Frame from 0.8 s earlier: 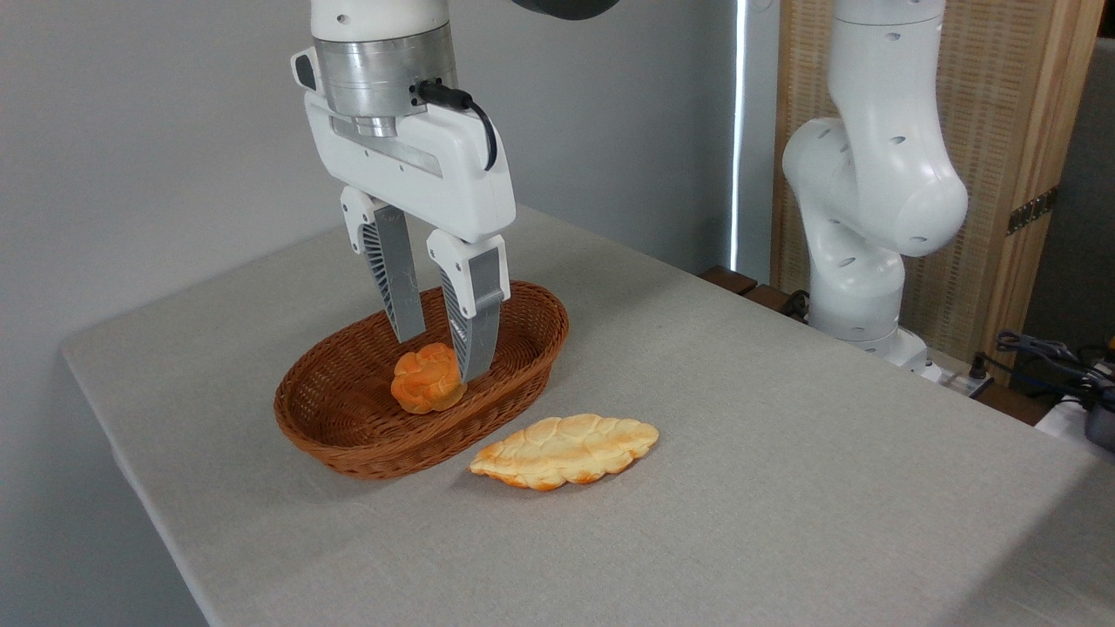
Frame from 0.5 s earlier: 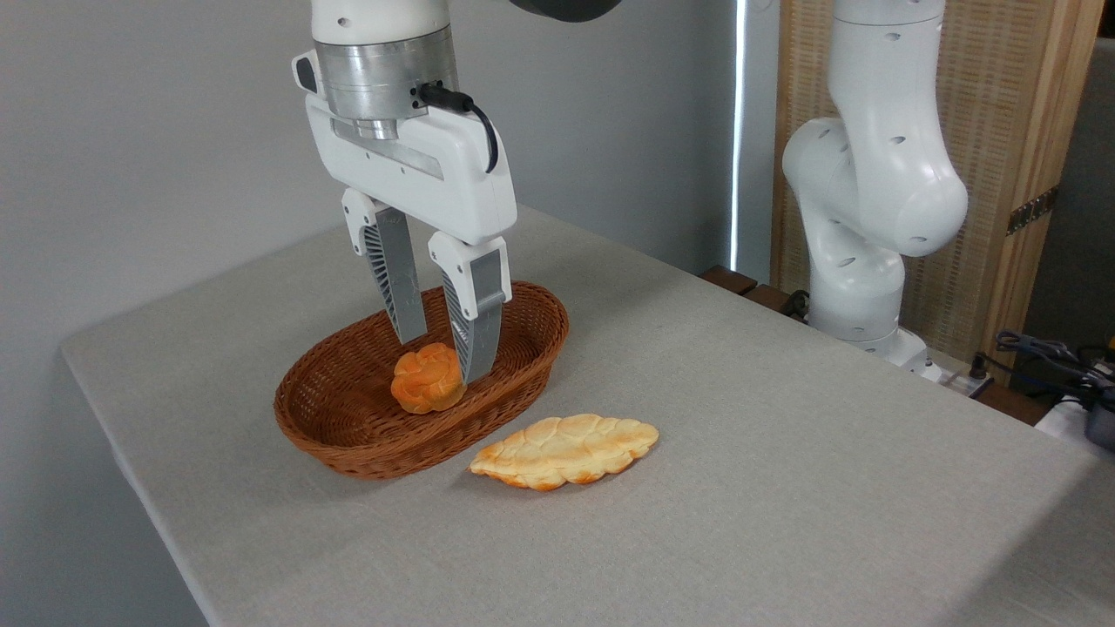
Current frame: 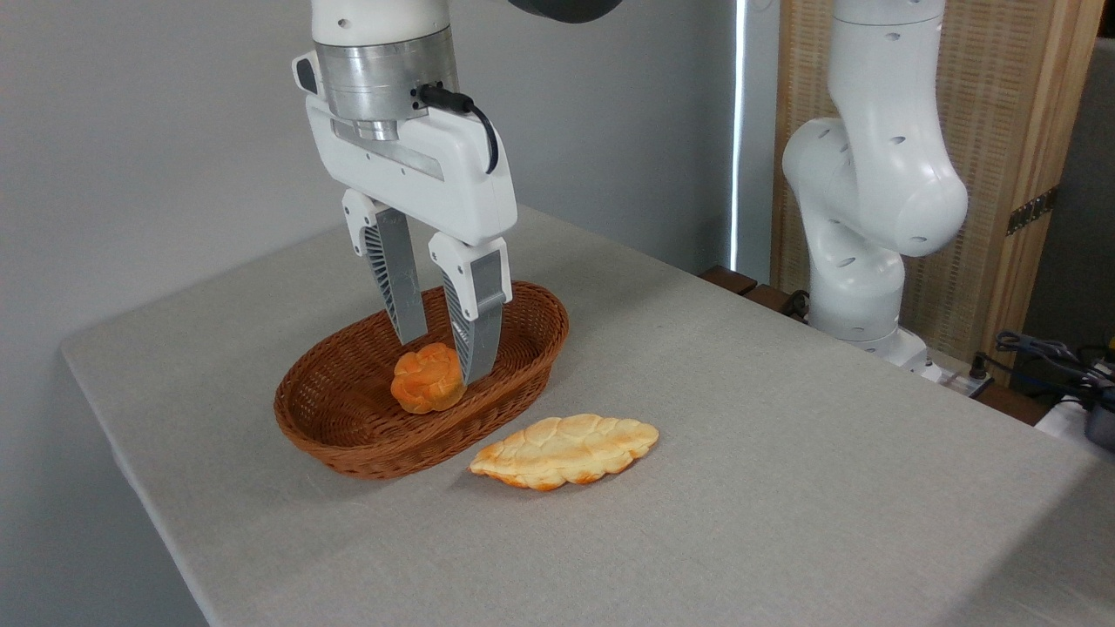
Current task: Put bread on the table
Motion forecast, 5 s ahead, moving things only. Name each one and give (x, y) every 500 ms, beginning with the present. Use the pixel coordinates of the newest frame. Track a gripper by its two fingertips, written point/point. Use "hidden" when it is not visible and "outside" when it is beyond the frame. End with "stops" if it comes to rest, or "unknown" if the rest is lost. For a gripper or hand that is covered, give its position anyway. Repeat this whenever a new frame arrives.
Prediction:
round orange bread bun: (429, 378) (429, 378) (429, 378) (429, 378) (429, 378) (427, 377) (418, 373) (409, 369) (406, 354) (446, 400) (500, 464)
robot gripper: (415, 338)/(479, 380) (422, 338)/(486, 378) (417, 342)/(467, 380) (420, 346)/(454, 381) (426, 352)/(443, 384) (422, 360)/(430, 394) (415, 358)/(422, 387) (409, 356)/(413, 381) (401, 345)/(409, 361) (432, 387)/(455, 405) (473, 445)/(516, 475)

